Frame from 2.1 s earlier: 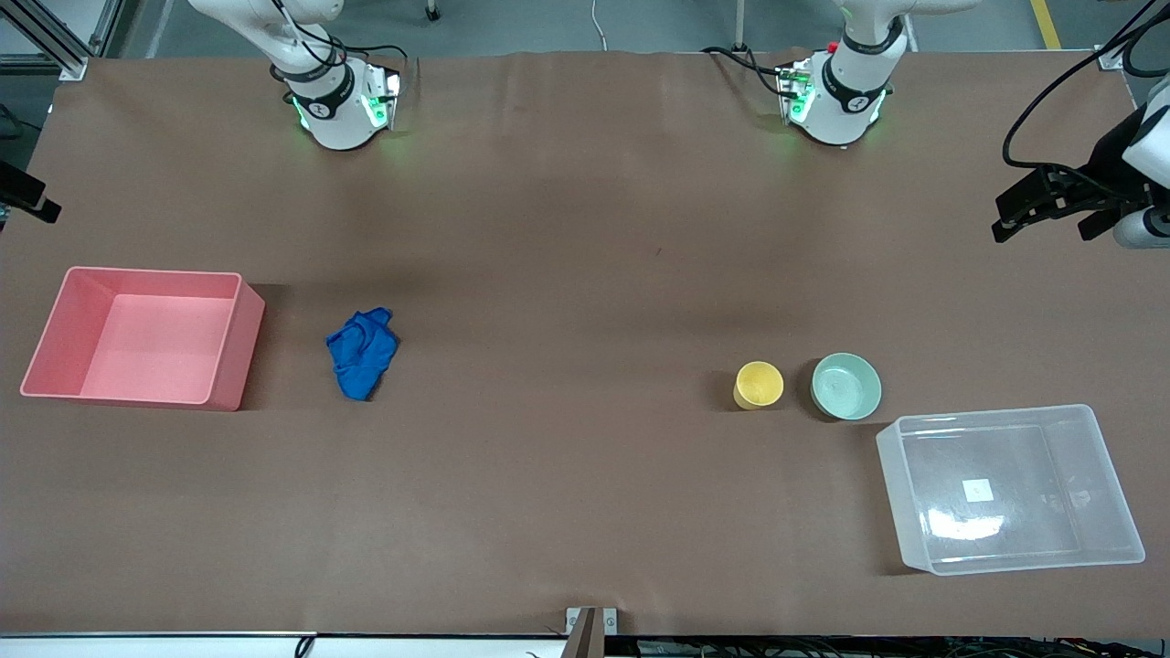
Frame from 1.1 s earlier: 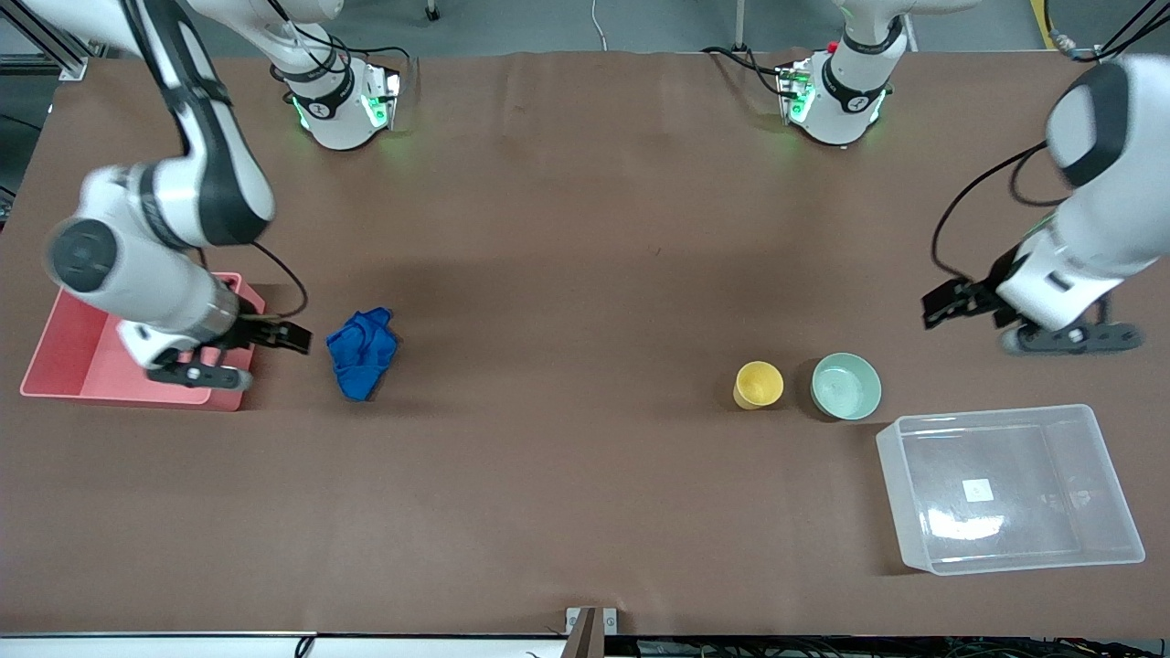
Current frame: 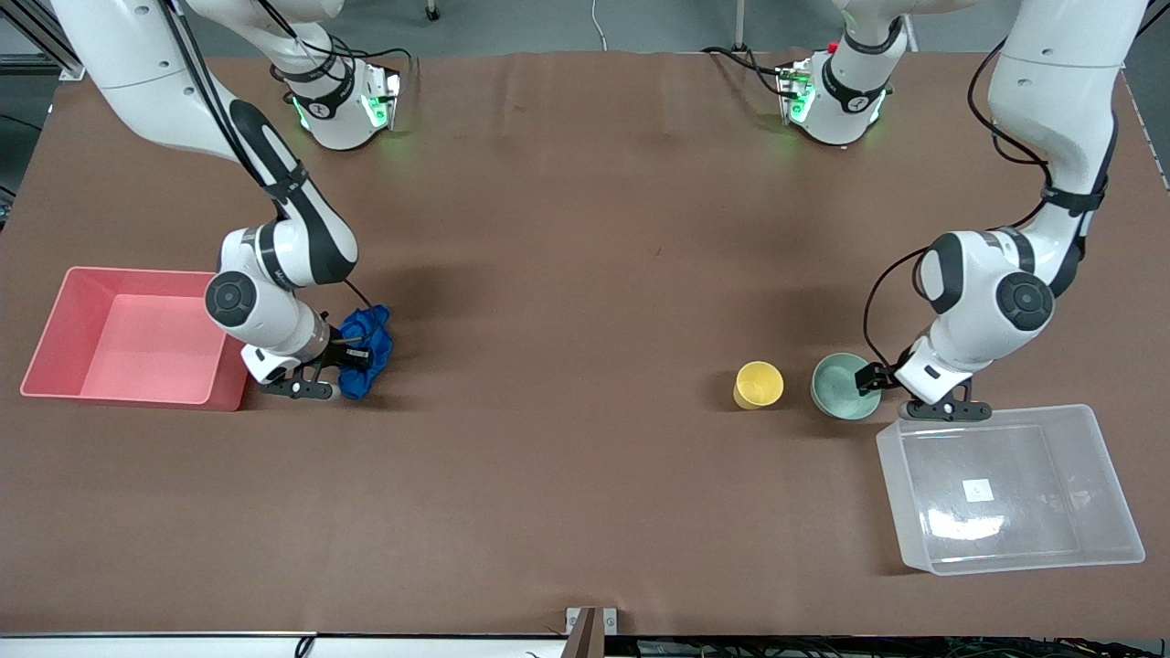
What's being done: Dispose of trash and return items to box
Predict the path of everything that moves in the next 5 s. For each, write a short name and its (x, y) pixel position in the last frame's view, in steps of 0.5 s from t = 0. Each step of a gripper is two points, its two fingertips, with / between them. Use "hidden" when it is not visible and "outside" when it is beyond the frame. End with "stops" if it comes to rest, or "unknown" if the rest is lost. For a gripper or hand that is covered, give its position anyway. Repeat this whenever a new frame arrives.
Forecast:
crumpled blue cloth: (362, 351) (286, 335) (215, 321) (172, 320) (184, 333) stops
green bowl: (846, 386) (844, 388) (848, 391) (876, 398) (946, 429) (955, 452) (963, 475) (969, 492) stops
robot's left gripper: (861, 392)/(908, 393) (859, 393)/(879, 394) (867, 397)/(870, 397) (896, 401)/(898, 401) (988, 441)/(991, 441) (1020, 479)/(1023, 480) (1000, 495)/(1002, 495) (1004, 503)/(1032, 505) (998, 459)/(1058, 466) (878, 361)/(935, 369) (791, 338)/(839, 348)
robot's right gripper: (351, 365)/(365, 366) (349, 359)/(356, 360) (180, 334)/(188, 334) (127, 333)/(133, 332) (156, 336)/(180, 332) (83, 339)/(141, 341) (9, 247)/(81, 257) outside/(34, 213) stops

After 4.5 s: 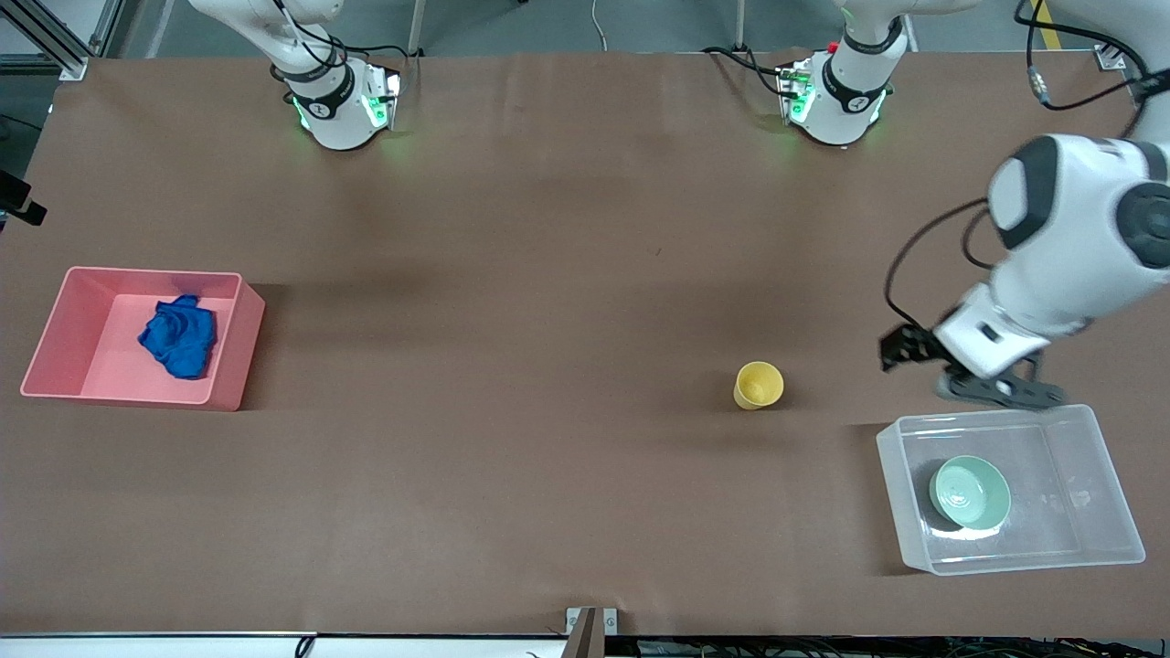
yellow cup: (759, 384) (759, 384) (759, 384) (759, 384) (761, 387) (804, 415) (910, 452) (991, 476) (978, 483) (969, 489) (971, 492)
robot's left gripper: (886, 366)/(943, 375) (794, 338)/(843, 347) (766, 356)/(810, 366) (756, 382)/(795, 392) (765, 392)/(775, 394) (816, 418)/(817, 418) (939, 466)/(941, 466) (1015, 486)/(1017, 486) (1004, 491)/(1006, 491) (988, 494)/(1001, 496) (1008, 490)/(1067, 502)

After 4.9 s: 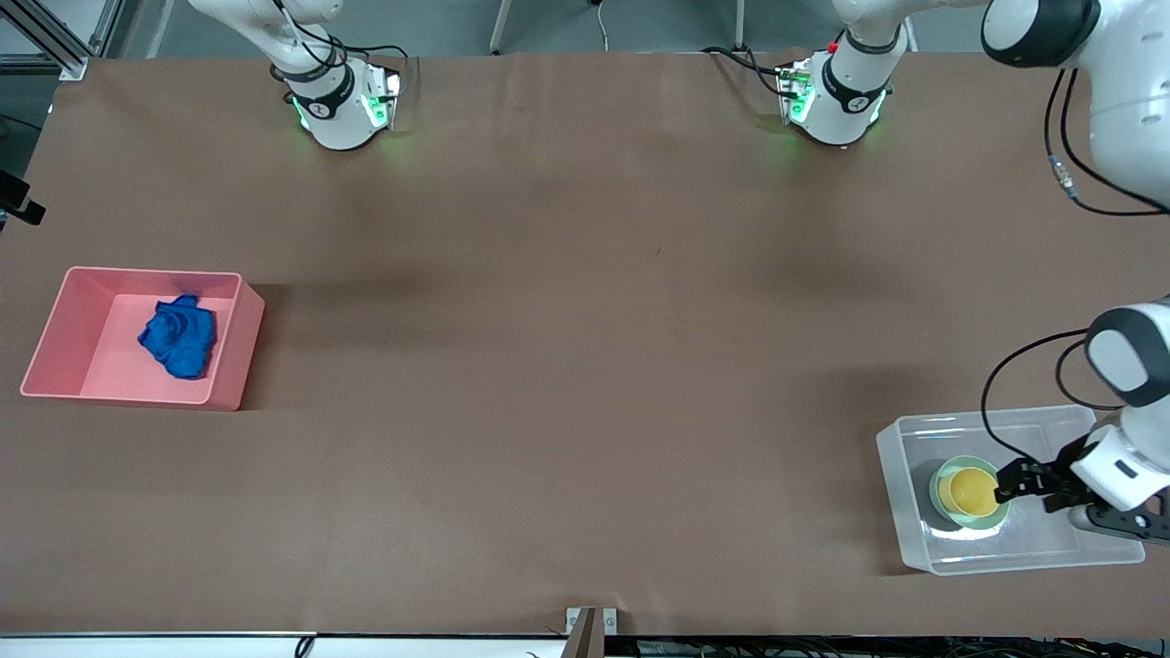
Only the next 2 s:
robot's left gripper: (1001, 498)/(1046, 507) (1002, 429)/(1072, 442) (1006, 311)/(1085, 324) (1009, 255)/(1094, 267) (1009, 218)/(1094, 225)

